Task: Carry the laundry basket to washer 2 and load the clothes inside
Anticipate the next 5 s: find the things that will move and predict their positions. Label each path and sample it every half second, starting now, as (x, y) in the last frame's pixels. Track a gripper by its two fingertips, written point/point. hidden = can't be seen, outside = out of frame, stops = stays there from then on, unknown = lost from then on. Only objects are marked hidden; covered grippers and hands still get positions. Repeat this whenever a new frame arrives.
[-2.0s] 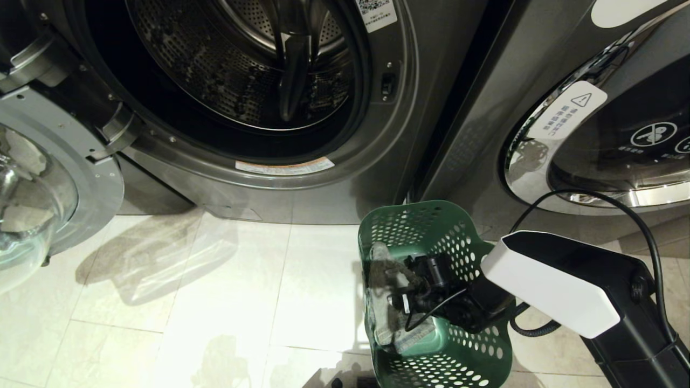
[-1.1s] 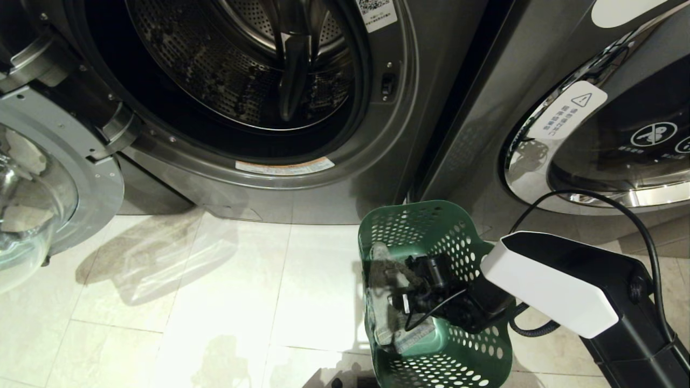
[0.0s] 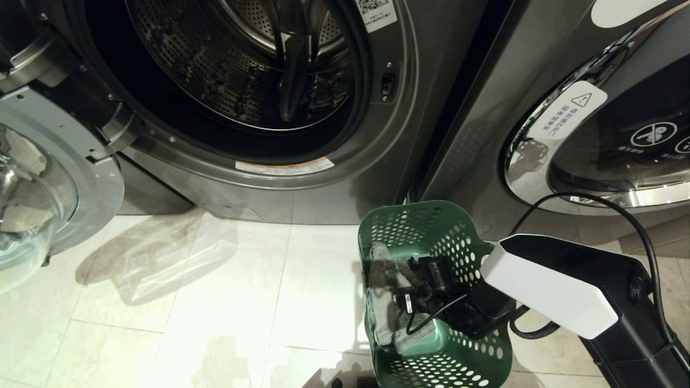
grey-green garment: (397, 302) (397, 302) (397, 302) (404, 302) (411, 302) (418, 302) stops
robot's right gripper: (396, 297)/(432, 290) (406, 300)/(445, 293) (412, 304)/(452, 297) (412, 304)/(452, 296) (412, 303)/(452, 296) (414, 302)/(454, 295) (406, 295)/(445, 290) (394, 292)/(430, 288) (398, 294)/(434, 287) (399, 290)/(434, 282) (400, 283)/(435, 276)

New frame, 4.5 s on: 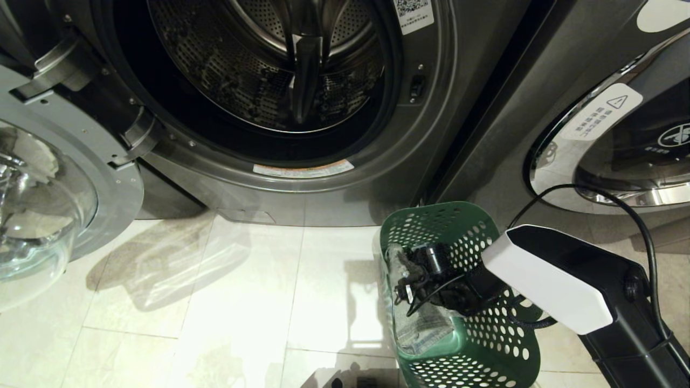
robot's right gripper: (399, 290)/(434, 283) (400, 283)/(435, 277) (401, 280)/(437, 273) (401, 278)/(436, 272) (400, 278)/(436, 272) (394, 271)/(429, 266) (406, 273)/(413, 272) (411, 275)/(414, 274) (418, 282)/(421, 281) (423, 277)/(425, 276) (425, 278)/(428, 277)

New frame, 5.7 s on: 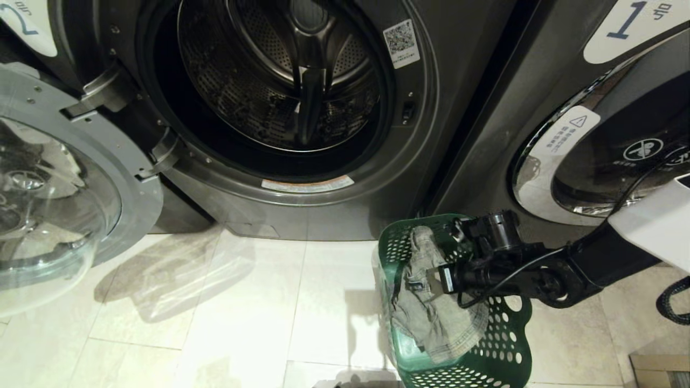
grey-green garment: (436, 300) (449, 315) (456, 321) (459, 325) (461, 325) (466, 324) (470, 327) (474, 329) (478, 328) (486, 327) (492, 327)
robot's right gripper: (438, 274)/(442, 273) (452, 283)/(456, 283) (461, 284)/(464, 283) (463, 285)/(467, 285) (464, 284)/(467, 283) (469, 279)/(472, 278) (474, 280)/(478, 279) (479, 284)/(483, 283) stops

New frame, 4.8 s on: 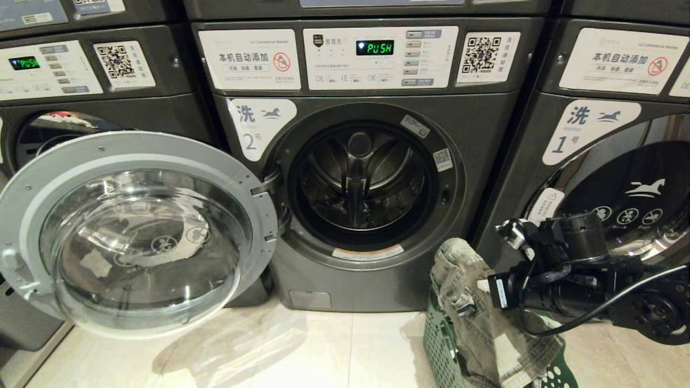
grey-green garment: (491, 327) (495, 327) (499, 327) (503, 325) (503, 320) (504, 320) (504, 321) (504, 322) (504, 322) (501, 322) (488, 313)
robot's right gripper: (482, 282)/(485, 281) (483, 280)/(487, 279) (490, 283)/(494, 281) (494, 281)/(497, 280) (500, 281)/(503, 279) (500, 280)/(503, 279) (501, 281)/(505, 280) (501, 281)/(505, 280) (501, 282)/(504, 281) (500, 285)/(504, 284) (487, 263)/(490, 262)

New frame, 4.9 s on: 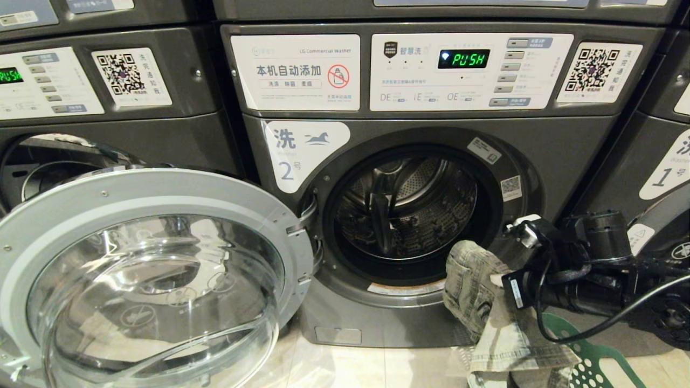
grey-green garment: (499, 322) (461, 292) (433, 279) (413, 265) (407, 247) (408, 235) (406, 235) (405, 240) (405, 239) (403, 227) (400, 223)
robot's right gripper: (495, 276)/(499, 275) (457, 218)/(460, 217) (428, 217)/(431, 215) (414, 197)/(417, 195) (416, 175)/(419, 173) (419, 168)/(422, 167) (417, 170)/(420, 168) (413, 196)/(416, 195) (419, 186)/(422, 185) (420, 155)/(423, 154) (418, 166)/(421, 165)

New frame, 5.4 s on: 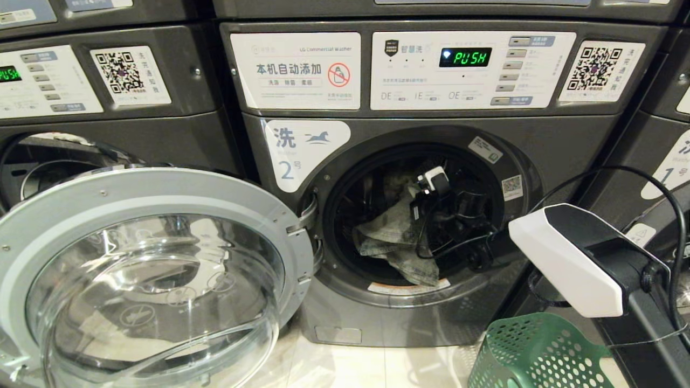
grey-green garment: (398, 230) (396, 231) (394, 233) (391, 234) (385, 232) stops
robot's right gripper: (414, 183)/(417, 182) (412, 187)/(415, 186) (404, 185)/(419, 176) (401, 203)/(427, 187) (407, 226)/(436, 207) (442, 267)/(459, 251) (561, 310)/(563, 309) outside outside outside outside

